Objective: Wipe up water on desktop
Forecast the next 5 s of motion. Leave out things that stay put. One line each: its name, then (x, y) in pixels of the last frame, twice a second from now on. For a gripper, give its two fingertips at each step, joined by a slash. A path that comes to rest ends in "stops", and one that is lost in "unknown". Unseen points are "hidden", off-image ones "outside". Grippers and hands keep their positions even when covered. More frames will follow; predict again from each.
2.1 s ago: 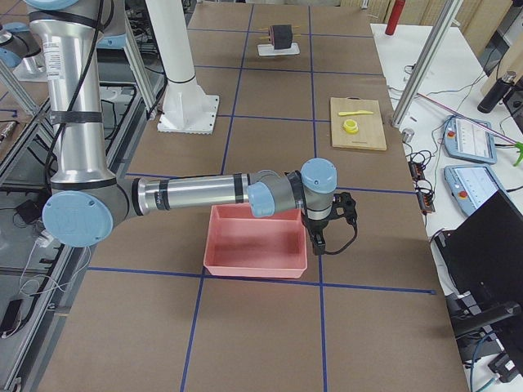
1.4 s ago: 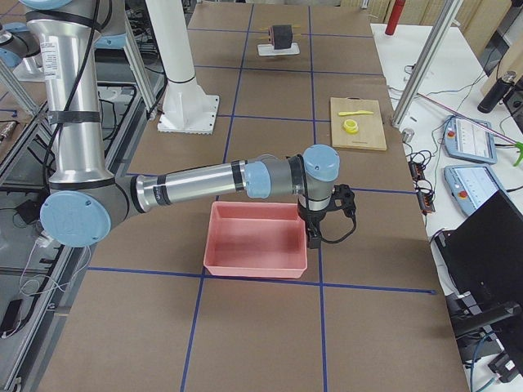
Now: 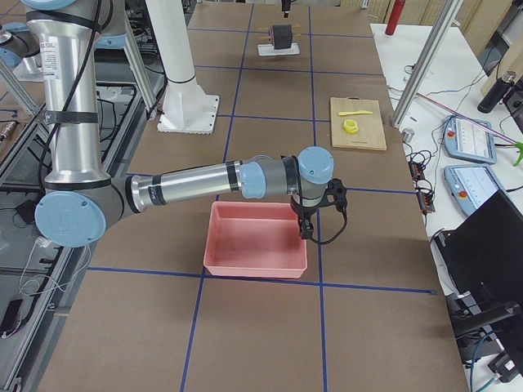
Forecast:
robot's left gripper: (282, 12)/(284, 18) (278, 19)/(280, 26) (279, 23)/(280, 29) stops

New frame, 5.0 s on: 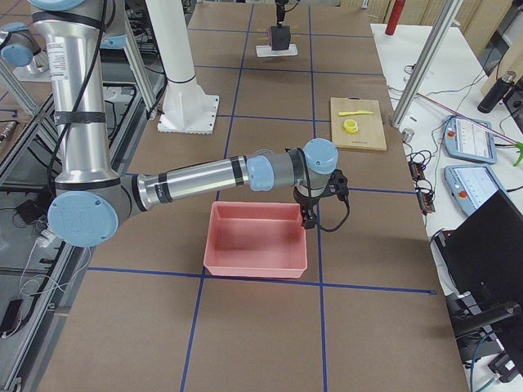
dark gray and pink cloth: (279, 38) (279, 38) (279, 37) (280, 35) (280, 32) (297, 43) (301, 57) (302, 72) (303, 79) stops
robot's left gripper: (277, 26)/(278, 29) (277, 27)/(278, 29) (278, 28)/(278, 29) (277, 27)/(277, 27) (281, 24)/(281, 24) (298, 32)/(299, 32) (303, 50)/(303, 50) (303, 63)/(304, 64) (303, 70)/(303, 70) stops
robot's right gripper: (297, 199)/(304, 224) (297, 199)/(304, 224) (297, 199)/(304, 224) (297, 198)/(304, 223) (304, 187)/(312, 211) (317, 138)/(325, 159) (308, 102)/(314, 119) (299, 79)/(302, 97) (296, 69)/(300, 87) (296, 65)/(303, 81) (292, 68)/(300, 83)

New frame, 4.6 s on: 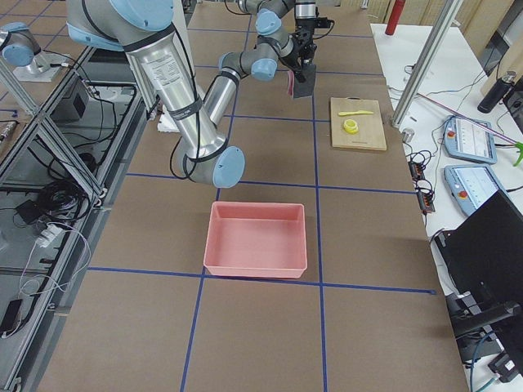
dark gray and pink cloth: (302, 81) (301, 80) (297, 84) (285, 96) (272, 109) (263, 128) (259, 157) (256, 168) (255, 141) (255, 140) (256, 163)
robot's left gripper: (303, 71)/(303, 71) (302, 69)/(303, 69) (301, 70)/(301, 70) (299, 69)/(302, 69) (313, 48)/(323, 47) (316, 34)/(325, 36) (319, 21)/(324, 26) (317, 7)/(319, 15) outside/(316, 4) outside/(311, 0) outside
robot's right gripper: (296, 65)/(303, 81) (292, 68)/(299, 83) (292, 74)/(295, 79) (292, 77)/(293, 78) (276, 96)/(276, 97) (252, 121)/(252, 122) (251, 156)/(251, 157) (254, 165)/(254, 166) (251, 128)/(251, 128) (255, 129)/(255, 129) (252, 165)/(252, 166)

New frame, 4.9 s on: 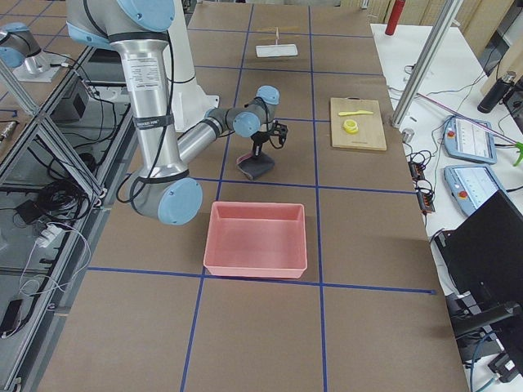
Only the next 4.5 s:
dark gray and pink cloth: (256, 165) (256, 158) (257, 151) (257, 150) (253, 180) (249, 210) (245, 226) (244, 234) (244, 240) (244, 246)
robot's right gripper: (254, 159)/(254, 160) (252, 154)/(252, 155) (258, 120)/(258, 121) (254, 144)/(254, 145) (254, 157)/(254, 158) (248, 197)/(248, 198) (241, 217)/(242, 220) (246, 209)/(249, 226) (263, 207)/(267, 232) (273, 228)/(273, 256)

